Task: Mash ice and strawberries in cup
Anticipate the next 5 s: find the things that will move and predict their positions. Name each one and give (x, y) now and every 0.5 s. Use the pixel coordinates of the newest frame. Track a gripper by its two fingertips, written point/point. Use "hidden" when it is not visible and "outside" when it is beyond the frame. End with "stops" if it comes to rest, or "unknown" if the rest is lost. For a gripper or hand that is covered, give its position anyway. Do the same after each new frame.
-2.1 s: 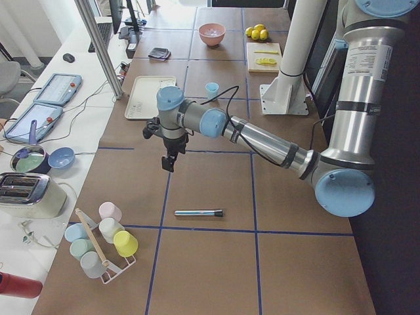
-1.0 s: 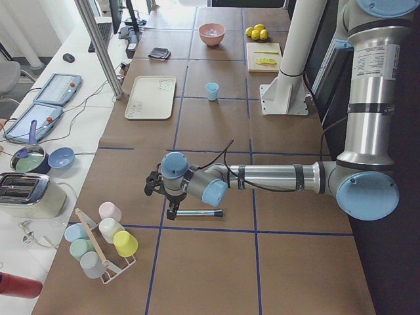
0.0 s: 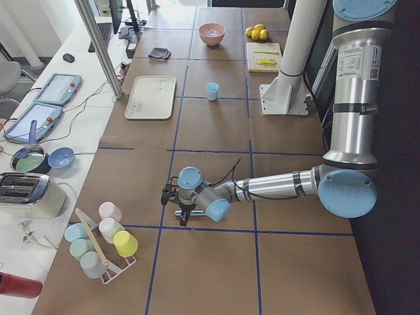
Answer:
steel muddler with black tip: (199, 213) (198, 215) (185, 188) (180, 137) (184, 90) (198, 61) (205, 56) (210, 63) (214, 71) (213, 68) (210, 63)
robot's left gripper: (185, 222)/(189, 205) (186, 218)/(188, 211) (176, 193)/(179, 188) (160, 133)/(164, 130) (176, 83)/(181, 81) (197, 48)/(202, 47) (203, 40)/(208, 40) (208, 55)/(212, 55) (213, 61)/(218, 61) (215, 65)/(219, 64) (215, 64)/(220, 64)

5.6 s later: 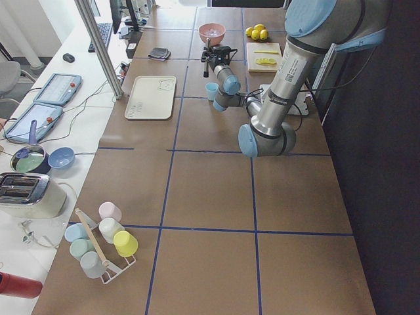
steel muddler with black tip: (207, 58) (201, 58) (194, 64) (186, 86) (177, 116) (177, 148) (189, 175) (195, 191) (201, 208) (203, 210) (203, 211)
robot's left gripper: (205, 48)/(210, 48) (198, 41)/(202, 41) (190, 54)/(195, 55) (180, 80)/(184, 80) (164, 107)/(169, 106) (161, 147)/(164, 143) (177, 181)/(178, 176) (180, 208)/(181, 202) (190, 212)/(191, 207) (193, 216)/(196, 201) (187, 219)/(194, 200)

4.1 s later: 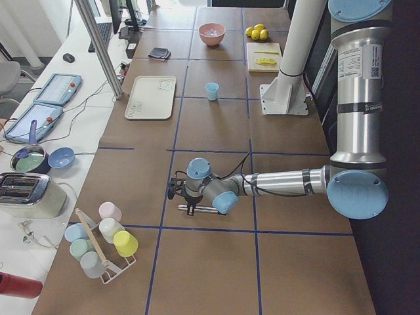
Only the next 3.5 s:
robot's left gripper: (191, 213)/(192, 207) (193, 215)/(197, 199) (186, 220)/(192, 201) (182, 225)/(188, 202) (190, 229)/(194, 205) stops

